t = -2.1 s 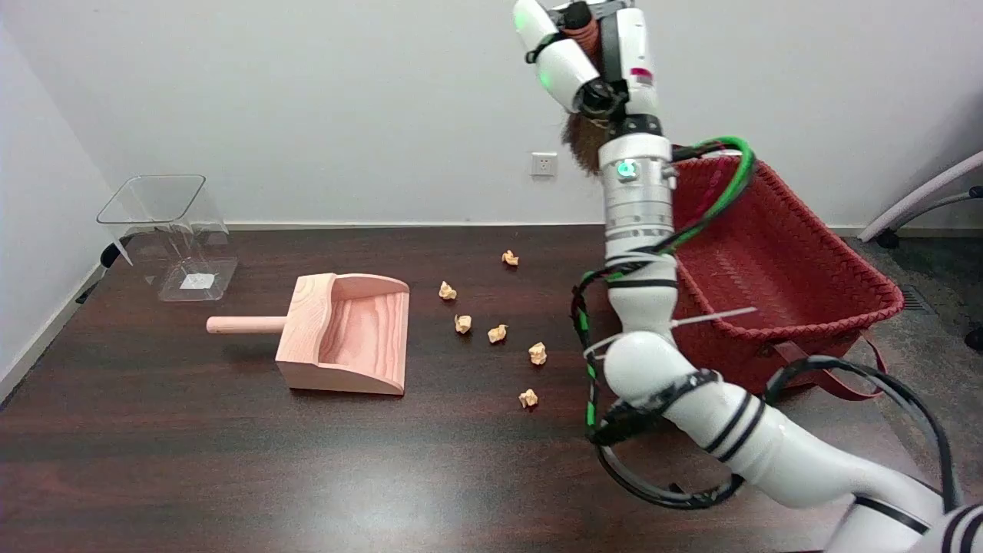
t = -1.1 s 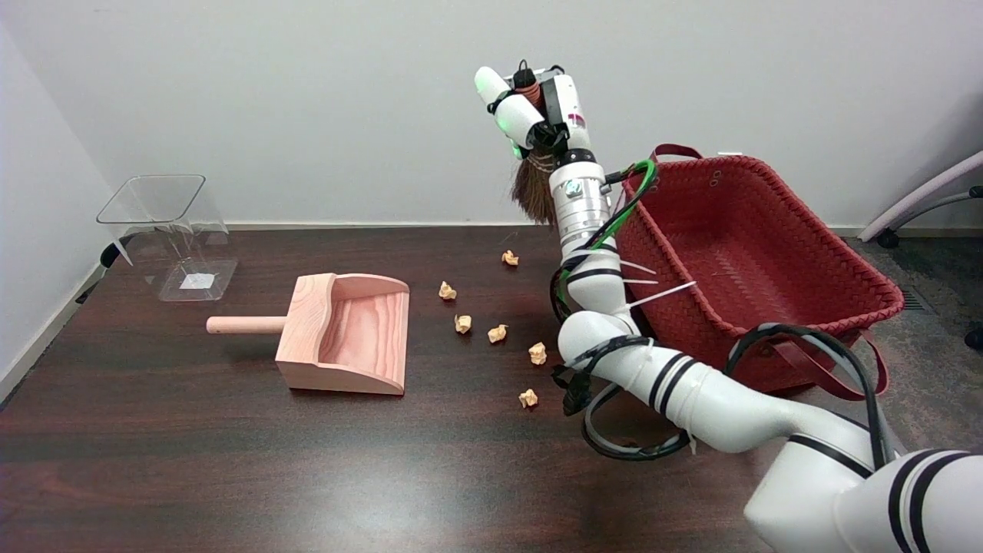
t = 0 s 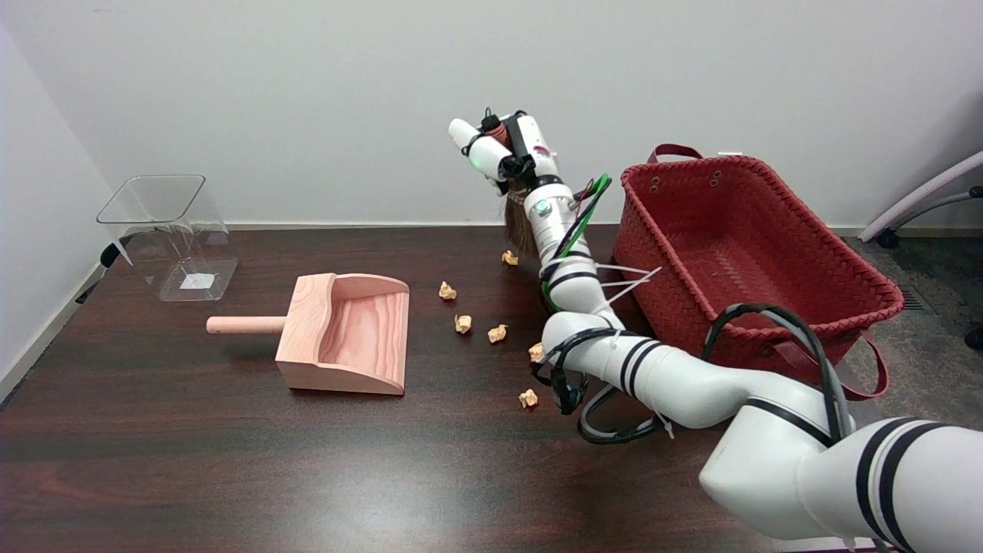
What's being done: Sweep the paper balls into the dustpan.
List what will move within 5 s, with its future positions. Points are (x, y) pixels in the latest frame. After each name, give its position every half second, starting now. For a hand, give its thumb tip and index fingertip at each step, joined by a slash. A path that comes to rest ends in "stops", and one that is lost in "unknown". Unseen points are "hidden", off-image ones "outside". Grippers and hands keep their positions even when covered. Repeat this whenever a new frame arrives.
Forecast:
brown straw hand broom: (519, 197) (505, 219) (502, 225) (505, 227) (502, 236) (501, 221) (504, 222) (511, 227) (518, 248) (529, 271) (534, 290)
crumpled paper ball: (510, 258) hidden hidden (475, 280) (451, 286) (439, 263) (444, 269) (462, 278) (488, 292) (512, 297) (527, 301)
crumpled paper ball: (447, 290) (447, 290) (447, 290) (447, 290) (437, 293) (424, 293) stops
white five-fingered robot hand: (455, 124)/(491, 157) (439, 146)/(476, 177) (446, 140)/(478, 178) (464, 123)/(488, 169) (482, 113)/(495, 166) (498, 83)/(502, 144) (493, 83)/(501, 145) (467, 103)/(490, 157) (456, 148)/(488, 190) (461, 179)/(496, 218) (463, 191)/(496, 233)

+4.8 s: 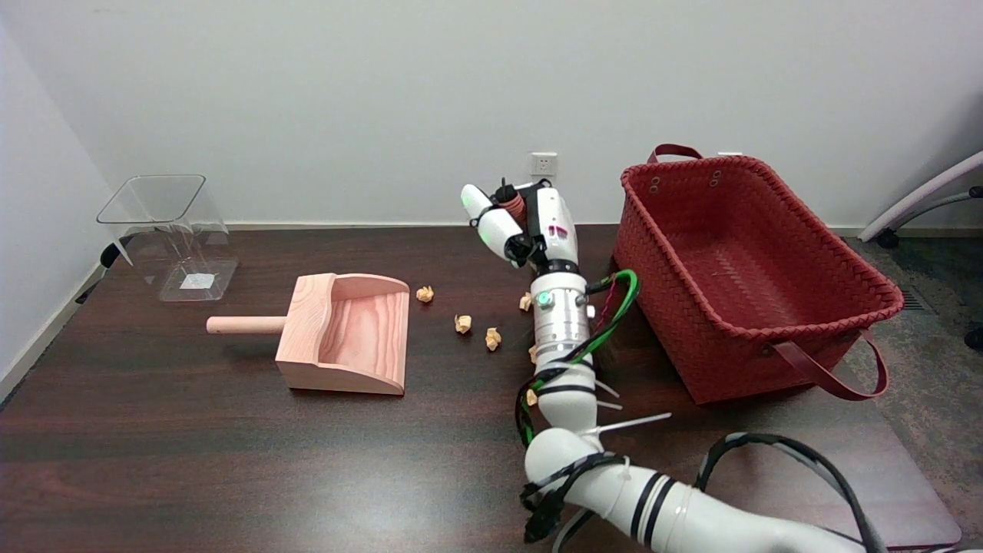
brown straw hand broom: (538, 286) (528, 295) (517, 305) (506, 307) (494, 297) (481, 288) (478, 281) (489, 278) (501, 275) (513, 286) (526, 306)
crumpled paper ball: (527, 301) hidden hidden hidden hidden hidden hidden hidden (458, 310) stops
crumpled paper ball: (462, 324) (462, 324) (462, 324) (458, 324) (447, 325) (437, 325) stops
crumpled paper ball: (493, 338) hidden hidden hidden hidden hidden (437, 341) stops
crumpled paper ball: (538, 353) hidden hidden hidden hidden hidden (441, 361) (437, 362) stops
white five-fingered robot hand: (468, 189)/(502, 230) (454, 193)/(487, 236) (439, 197)/(473, 241) (435, 194)/(465, 241) (446, 179)/(469, 233) (457, 164)/(472, 225) (462, 155)/(475, 219) (458, 154)/(478, 216) (453, 153)/(480, 213) (459, 161)/(487, 220) (472, 176)/(497, 234)

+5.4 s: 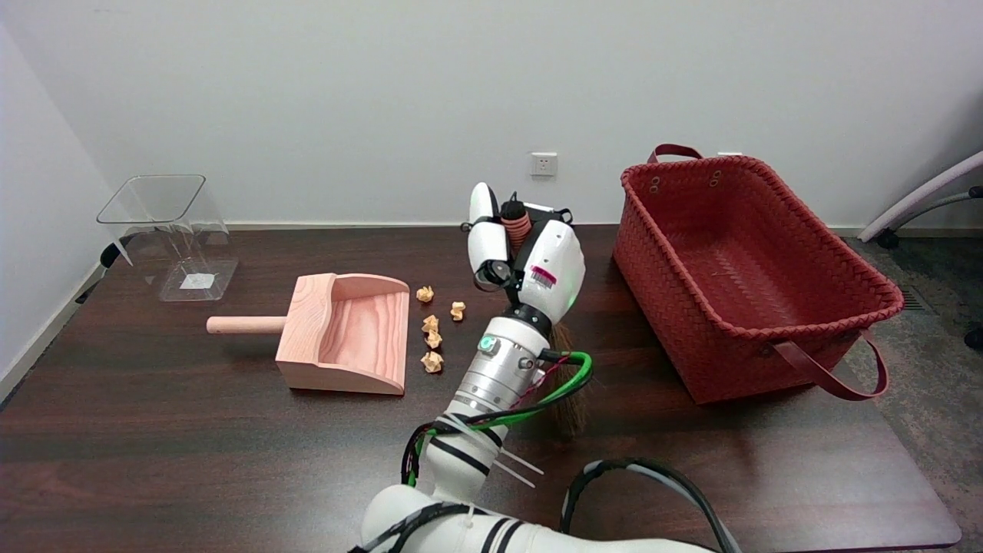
brown straw hand broom: (536, 323) (526, 336) (519, 346) (502, 325) (478, 306) (463, 291) (450, 276) (447, 257) (465, 227) (468, 224) (461, 236)
crumpled paper ball: (458, 310) (458, 310) (458, 310) (452, 308) hidden hidden hidden hidden (435, 307) stops
crumpled paper ball: (433, 339) (433, 339) (433, 339) (433, 339) (423, 338) hidden hidden hidden (410, 333) stops
crumpled paper ball: (432, 363) (432, 363) (432, 363) (432, 363) (432, 363) (414, 359) (392, 354) (379, 352) stops
crumpled paper ball: hidden hidden (473, 384) hidden hidden hidden hidden (375, 364) stops
white five-fingered robot hand: (482, 187)/(505, 246) (494, 198)/(512, 258) (506, 206)/(516, 267) (505, 191)/(508, 254) (498, 178)/(494, 241) (494, 164)/(486, 227) (490, 150)/(479, 214) (481, 128)/(472, 192) (444, 100)/(461, 163) (410, 123)/(439, 172) (392, 141)/(425, 184)

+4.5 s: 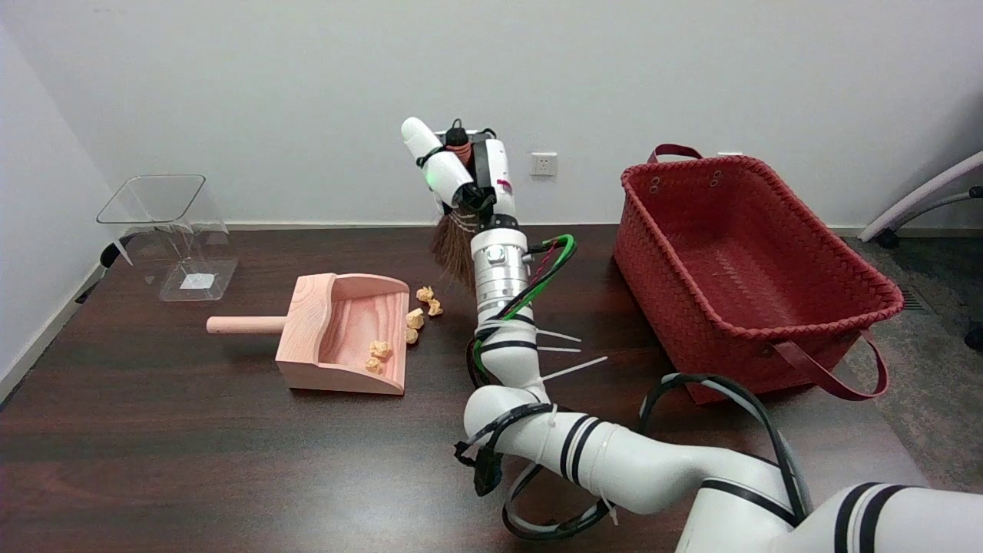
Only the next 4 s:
brown straw hand broom: (468, 224) (461, 236) (453, 248) (441, 256) (423, 258) (396, 268) (367, 280) (373, 261) (410, 243)
crumpled paper ball: (424, 293) (424, 293) (424, 293) (417, 295) (401, 300) hidden hidden hidden hidden
crumpled paper ball: (415, 318) (415, 318) (415, 318) (413, 318) (409, 319) hidden hidden (329, 341) (327, 341)
crumpled paper ball: (410, 333) (410, 333) (410, 333) (410, 333) (409, 332) hidden hidden hidden (347, 352)
crumpled paper ball: (379, 352) (379, 352) (379, 352) (379, 352) (379, 352) hidden hidden (338, 352) (338, 352)
crumpled paper ball: (375, 364) (375, 364) (375, 364) (375, 364) (375, 364) (355, 362) (330, 359) stops
white five-fingered robot hand: (410, 123)/(439, 172) (392, 141)/(425, 184) (374, 158)/(411, 196) (361, 165)/(399, 202) (358, 154)/(392, 200) (362, 149)/(383, 201) (367, 146)/(373, 203) (369, 126)/(378, 184) (378, 121)/(399, 177)

